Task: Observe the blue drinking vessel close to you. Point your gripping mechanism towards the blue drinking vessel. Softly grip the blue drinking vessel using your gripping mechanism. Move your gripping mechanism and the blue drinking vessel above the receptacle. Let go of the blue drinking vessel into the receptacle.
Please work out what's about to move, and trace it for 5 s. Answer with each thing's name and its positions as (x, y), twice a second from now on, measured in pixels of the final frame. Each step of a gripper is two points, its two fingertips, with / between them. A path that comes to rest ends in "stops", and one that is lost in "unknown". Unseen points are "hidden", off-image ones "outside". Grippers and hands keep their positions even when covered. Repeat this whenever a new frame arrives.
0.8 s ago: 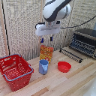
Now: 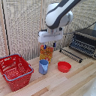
blue mug: (44, 67) (43, 67) (43, 67) (44, 67) (45, 65) (41, 58) (32, 49) (24, 39) (19, 43) (16, 56) (13, 69)
gripper: (54, 46)/(46, 48) (54, 57)/(46, 58) (55, 65)/(47, 67) (52, 66)/(49, 67) (51, 65)/(50, 65) (48, 58)/(48, 58) (39, 47)/(38, 47) (30, 37)/(29, 37) (20, 40)/(19, 40) (15, 60)/(15, 60) (17, 69)/(16, 69)

